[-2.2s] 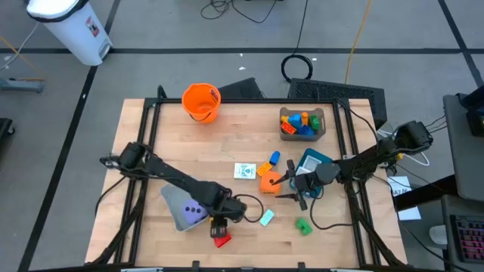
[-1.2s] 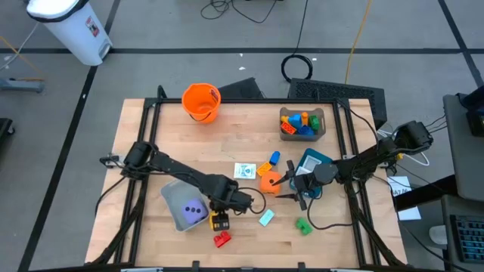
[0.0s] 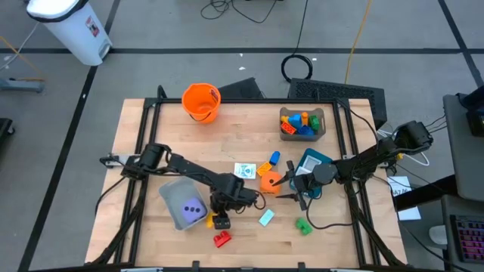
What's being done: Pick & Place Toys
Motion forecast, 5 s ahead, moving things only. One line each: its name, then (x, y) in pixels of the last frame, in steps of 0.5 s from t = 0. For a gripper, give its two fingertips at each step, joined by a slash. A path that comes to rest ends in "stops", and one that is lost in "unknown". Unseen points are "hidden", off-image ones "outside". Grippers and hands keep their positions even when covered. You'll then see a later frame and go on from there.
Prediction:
yellow toy block: (210, 220) (206, 221) (203, 227) (203, 227) (203, 227) (202, 227) (201, 227) (197, 227) hidden hidden hidden
robot's left gripper: (212, 213)/(214, 223) (211, 219)/(211, 222) (210, 223)/(211, 223) (210, 228)/(211, 231) (219, 227)/(221, 231) (213, 229)/(215, 233) (203, 223)/(210, 234) (199, 222)/(206, 235) (206, 227)/(213, 240) (225, 206)/(229, 219) (222, 200)/(225, 214)

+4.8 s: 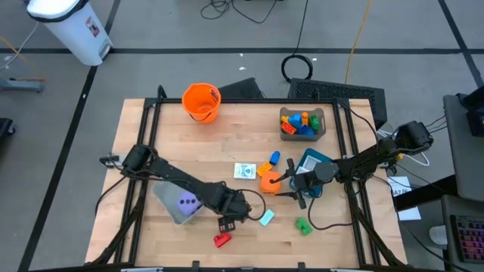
yellow toy block: hidden (216, 206) hidden (218, 207) (218, 206) hidden (255, 184) (260, 186) stops
robot's left gripper: (224, 203)/(227, 217) (222, 196)/(226, 211) (220, 193)/(222, 207) (221, 196)/(222, 210) (220, 198)/(221, 208) (230, 185)/(231, 192) (259, 182)/(259, 189) (263, 184)/(262, 191) stops

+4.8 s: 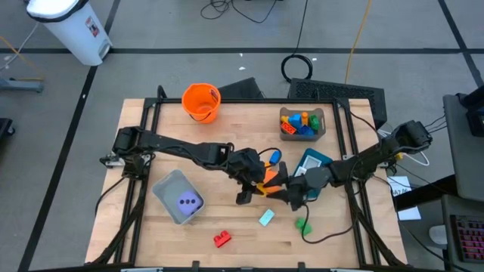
yellow toy block: (262, 188) (262, 188) (262, 186) (262, 178) (265, 166) (278, 135) (288, 118) (287, 120) (287, 122) (287, 126) (287, 128)
robot's left gripper: (266, 185)/(264, 193) (265, 185)/(264, 192) (266, 183)/(265, 190) (269, 178)/(267, 188) (269, 163)/(266, 175) (263, 151)/(262, 164) (279, 171)/(277, 183) (282, 172)/(279, 186) (282, 172)/(279, 185) (282, 175)/(278, 188) (271, 186)/(268, 201)
robot's right gripper: (267, 197)/(264, 188) (266, 196)/(264, 189) (266, 193)/(265, 192) (265, 190)/(264, 190) (266, 176)/(266, 176) (279, 139)/(279, 139) (288, 122)/(288, 122) (287, 122)/(287, 122) (286, 124)/(287, 121) (281, 129)/(284, 122) (277, 152)/(279, 144)

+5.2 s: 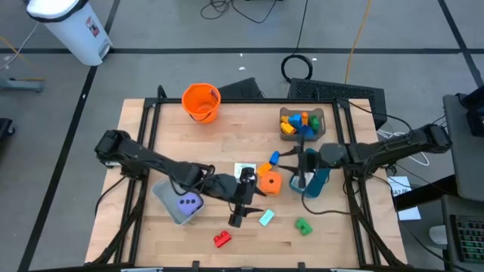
orange foam die: (271, 183) (271, 183) (268, 185) (262, 189) (256, 194) (256, 195) (256, 195) (250, 194) (243, 194) stops
robot's left gripper: (268, 195)/(265, 210) (264, 184)/(262, 197) (263, 178)/(262, 191) (263, 177)/(262, 190) (260, 179)/(258, 191) (253, 188)/(251, 200) (255, 188)/(254, 200) (250, 187)/(248, 199) (246, 186)/(246, 199) (242, 188)/(243, 200) (248, 191)/(249, 204)
robot's right gripper: (277, 164)/(277, 156) (277, 177)/(276, 170) (282, 172)/(282, 165) (276, 180)/(276, 173) (268, 189)/(266, 182) (276, 180)/(274, 173) (282, 203)/(279, 196) (260, 195)/(258, 189) (257, 186)/(255, 179) (265, 187)/(264, 180) (266, 189)/(265, 182)

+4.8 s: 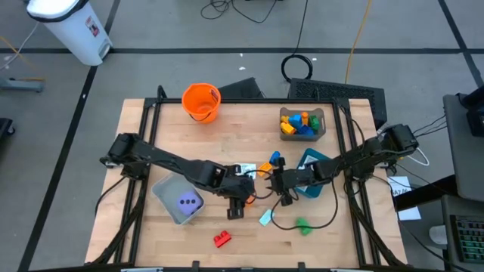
robot's left gripper: (246, 190)/(247, 202) (248, 189)/(248, 202) (247, 193)/(248, 204) (246, 191)/(248, 209) (247, 187)/(248, 208) (246, 187)/(247, 208) (245, 184)/(245, 205) (243, 185)/(244, 205) (241, 183)/(243, 203) (242, 179)/(244, 199) (242, 172)/(244, 192)

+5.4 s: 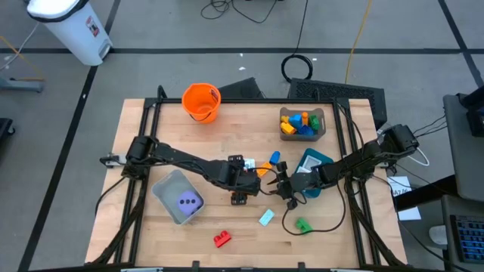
orange foam die: (240, 189) hidden hidden hidden (237, 178) (223, 173) (209, 175) (181, 181) (171, 188) stops
robot's left gripper: (240, 169)/(241, 189) (240, 172)/(241, 187) (242, 173)/(243, 185) (241, 173)/(241, 180) (238, 170)/(238, 175) (220, 162)/(221, 167) (203, 165)/(206, 170) (174, 169)/(177, 172) (168, 180)/(170, 183) (170, 180)/(172, 183) (172, 180)/(174, 183)

